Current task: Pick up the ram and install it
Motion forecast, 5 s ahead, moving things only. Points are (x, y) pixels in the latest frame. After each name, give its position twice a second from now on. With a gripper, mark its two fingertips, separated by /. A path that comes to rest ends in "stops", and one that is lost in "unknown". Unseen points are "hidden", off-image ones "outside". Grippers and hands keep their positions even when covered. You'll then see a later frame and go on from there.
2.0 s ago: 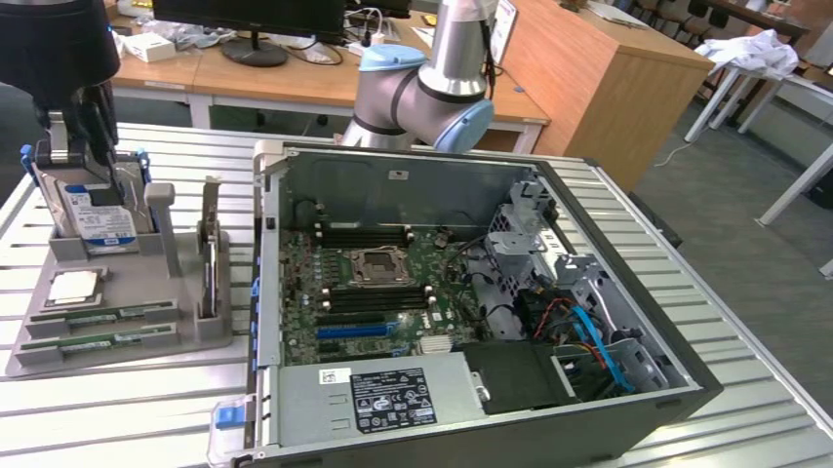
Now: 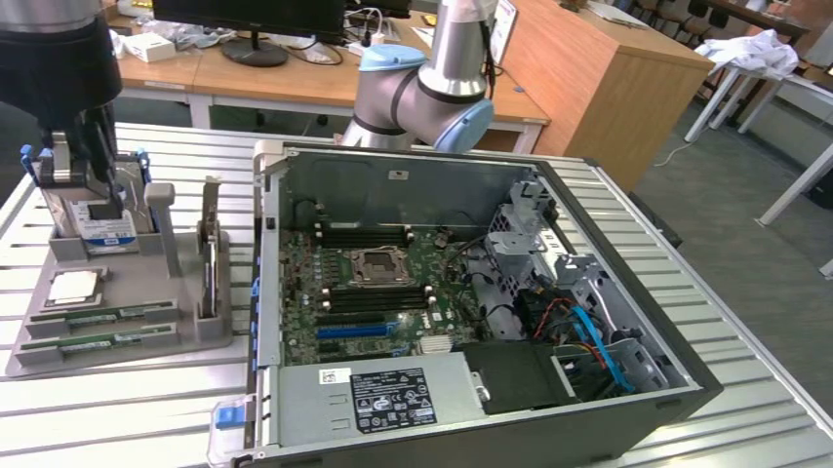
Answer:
gripper: (109, 216)/(109, 216) (110, 224)/(110, 224) (105, 228)/(105, 228) (111, 235)/(111, 235) (113, 243)/(113, 244) (114, 254)/(114, 254) (114, 264)/(114, 264) (117, 271)/(117, 272) (121, 278)/(121, 278) (126, 284)/(126, 284) (134, 289)/(134, 289)

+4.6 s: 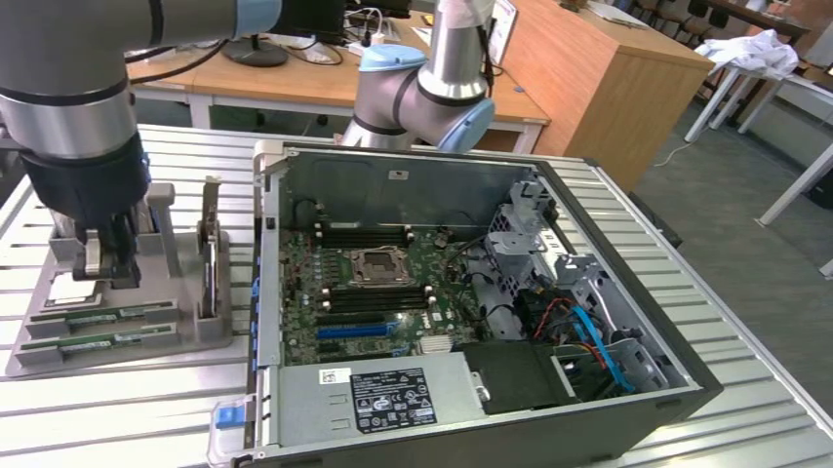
gripper: (128, 285)/(128, 285) (136, 290)/(136, 290) (140, 296)/(140, 296) (140, 301)/(140, 301) (132, 307)/(132, 307) (125, 312)/(125, 313) (123, 317)/(123, 317) (121, 322)/(121, 322) (125, 319)/(125, 320) (125, 319)/(125, 320) (127, 312)/(123, 327)

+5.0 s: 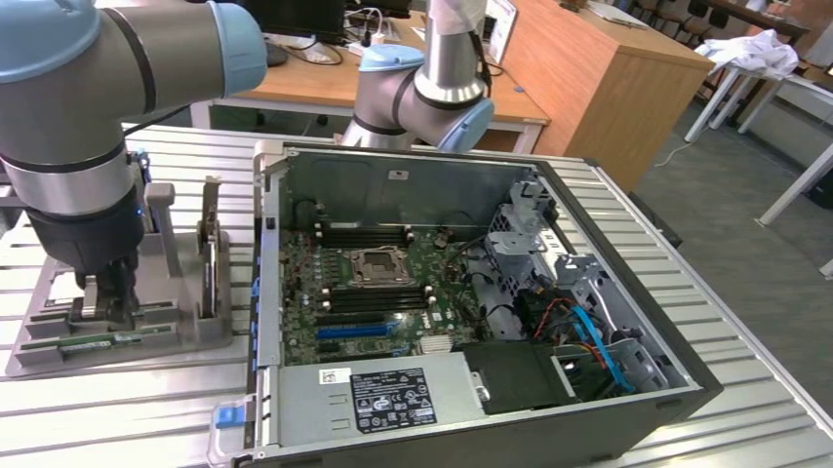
green RAM stick: (99, 342) (99, 342) (99, 342) (99, 342) (99, 342) (99, 342) (99, 339) (91, 321) (77, 294) (74, 277) (71, 260)
gripper: (127, 312)/(123, 327) (125, 317)/(120, 337) (127, 323)/(122, 343) (127, 327)/(123, 347) (125, 327)/(120, 347) (122, 335)/(121, 340) (122, 336)/(122, 338) (115, 314)/(115, 315) (105, 287)/(105, 288) (101, 271)/(101, 273) (102, 255)/(102, 256)

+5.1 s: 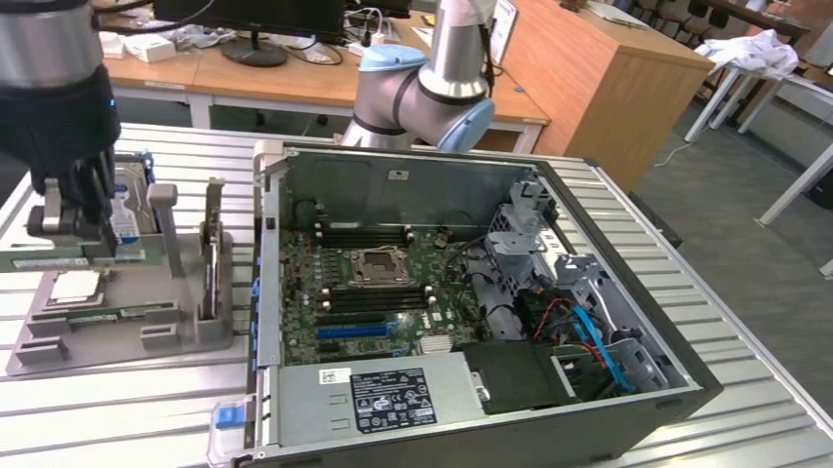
green RAM stick: (70, 256) (78, 240) (88, 223) (99, 205) (123, 195) (146, 185) (170, 175) (194, 165) (222, 167) (250, 168) (279, 169)
gripper: (103, 251)/(102, 253) (107, 233)/(107, 235) (120, 214)/(119, 216) (136, 198)/(135, 200) (154, 186)/(154, 187) (174, 175)/(174, 176) (198, 166)/(197, 167) (224, 161)/(224, 162) (252, 162)/(252, 163) (280, 164)/(280, 165) (306, 165)/(306, 166)

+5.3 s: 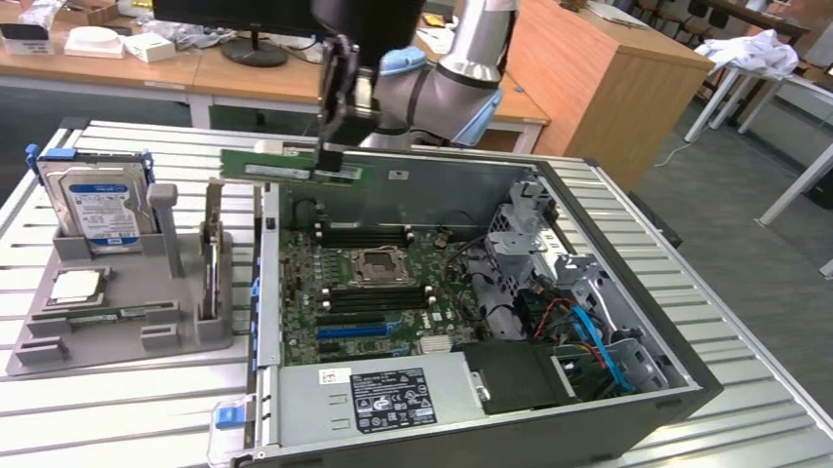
green RAM stick: (295, 170) (319, 171) (342, 172) (365, 173) (388, 174) (400, 172) (408, 170) (416, 168) (424, 166) (426, 162) (423, 156)
gripper: (322, 166)/(322, 167) (347, 167)/(347, 168) (371, 169)/(371, 170) (394, 170)/(395, 171) (417, 171)/(417, 172) (425, 172)/(426, 173) (434, 172)/(434, 173) (454, 173)/(455, 174) (453, 166)/(453, 167) (448, 157)/(448, 158) (443, 151)/(444, 152)

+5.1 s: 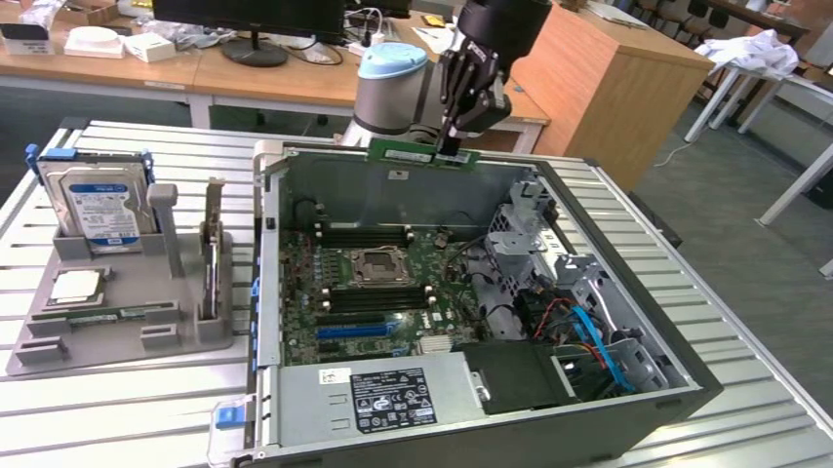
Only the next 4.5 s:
green RAM stick: (423, 155) (424, 157) (425, 160) (425, 163) (426, 164) (426, 164) (426, 164) (422, 166) (418, 169) (413, 172)
gripper: (444, 151)/(444, 152) (450, 152)/(451, 153) (447, 154)/(448, 155) (447, 157)/(447, 158) (446, 158)/(446, 159) (446, 158)/(446, 159) (446, 158)/(446, 159) (444, 158)/(444, 159) (437, 160)/(437, 161) (435, 167)/(435, 167)

